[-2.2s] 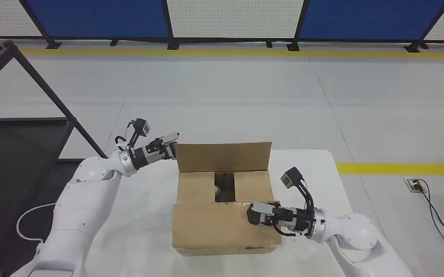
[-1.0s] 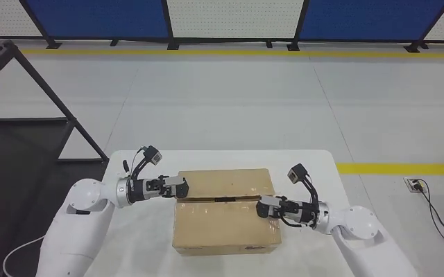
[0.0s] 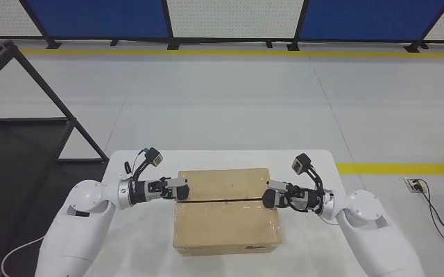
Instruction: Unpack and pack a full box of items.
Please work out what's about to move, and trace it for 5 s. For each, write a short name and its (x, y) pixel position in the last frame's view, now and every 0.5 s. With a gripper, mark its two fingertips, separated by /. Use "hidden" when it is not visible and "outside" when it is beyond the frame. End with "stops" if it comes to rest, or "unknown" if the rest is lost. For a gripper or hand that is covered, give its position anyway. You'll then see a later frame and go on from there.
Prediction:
clear tape strip: (139, 222) (139, 222) (139, 222) (139, 222) (139, 222) (139, 222) (139, 222) (139, 222) (139, 222) (136, 216) (133, 211)
robot's left gripper: (188, 189)/(185, 180) (182, 183)/(175, 172) (162, 164)/(132, 147) (162, 163)/(131, 147) (150, 159)/(113, 147) (130, 190)/(86, 187) (137, 200)/(95, 194) (138, 238)/(105, 233) (148, 239)/(124, 223) (133, 225)/(101, 216) (117, 212)/(75, 213)

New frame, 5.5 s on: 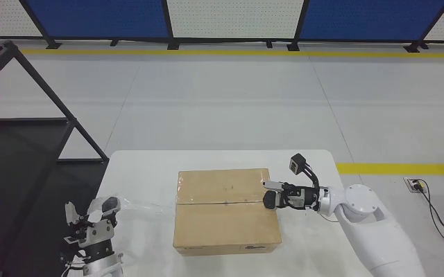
clear tape strip: (130, 206) (129, 199) (135, 196) (146, 190) (157, 187) (166, 184) (162, 184) (149, 188) (146, 196) (152, 189) (165, 184)
robot's left gripper: (113, 199)/(65, 205) (119, 189)/(67, 198) (137, 183)/(84, 193) (151, 178)/(101, 185) (167, 184)/(123, 189) (178, 177)/(139, 179) (172, 176)/(130, 179) (142, 170)/(94, 175) (138, 180)/(99, 177) (149, 172)/(110, 168) (175, 172)/(141, 167)

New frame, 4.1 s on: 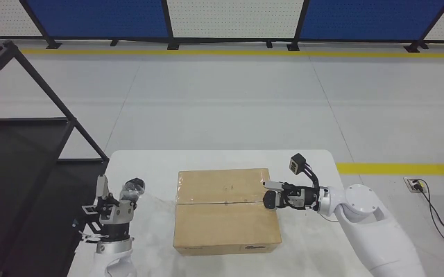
clear tape strip: (146, 198) (154, 187) (167, 184) (178, 182) (187, 183) (199, 185) (213, 195) (219, 210) stops
robot's left gripper: (138, 180)/(99, 177) (154, 170)/(116, 166) (177, 173)/(143, 169) (195, 176)/(169, 174) (205, 178)/(183, 176) (215, 175)/(197, 171) (221, 178)/(205, 174) (224, 179)/(209, 177) (205, 188)/(176, 194) (166, 223)/(133, 228) (150, 218)/(111, 212)

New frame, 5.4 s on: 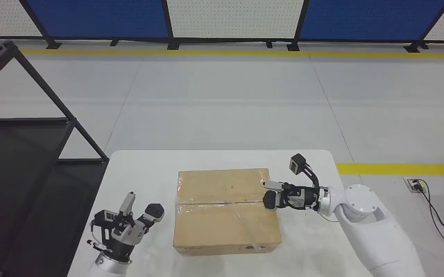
robot's left gripper: (160, 207)/(129, 193) (173, 200)/(151, 184) (178, 199)/(160, 181) (177, 199)/(159, 181) (178, 199)/(160, 181) (179, 198)/(161, 180) (181, 200)/(161, 182) stops
robot's right gripper: (265, 182)/(265, 200) (265, 182)/(265, 200) (265, 182)/(265, 200) (265, 182)/(265, 200) (264, 190)/(265, 203) (266, 216)/(270, 212) (259, 226)/(268, 212) (245, 239)/(284, 210) (242, 235)/(285, 209) (238, 243)/(278, 210) (225, 239)/(262, 205)

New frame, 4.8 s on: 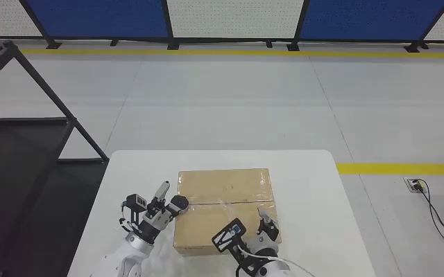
clear tape strip: (219, 214) (220, 214) (220, 213) (222, 212) (224, 211) (226, 210) (228, 208) (228, 207) stops
robot's right gripper: (228, 240)/(266, 207) (222, 241)/(255, 206) (227, 238)/(256, 205) (232, 234)/(262, 204) (241, 229)/(275, 203) (249, 230)/(283, 205) (255, 231)/(291, 207) (257, 226)/(289, 204) (269, 211)/(269, 210) (266, 212)/(266, 212) (263, 211)/(263, 211)

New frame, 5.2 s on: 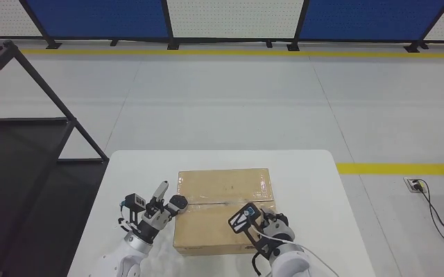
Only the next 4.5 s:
robot's right gripper: (263, 211)/(264, 210) (259, 214)/(259, 214) (259, 213)/(259, 213) (256, 211)/(256, 211) (259, 211)/(260, 210) (258, 212)/(258, 212) (256, 211)/(257, 211) (263, 211)/(263, 211) (268, 215)/(268, 215) (278, 220)/(278, 220)

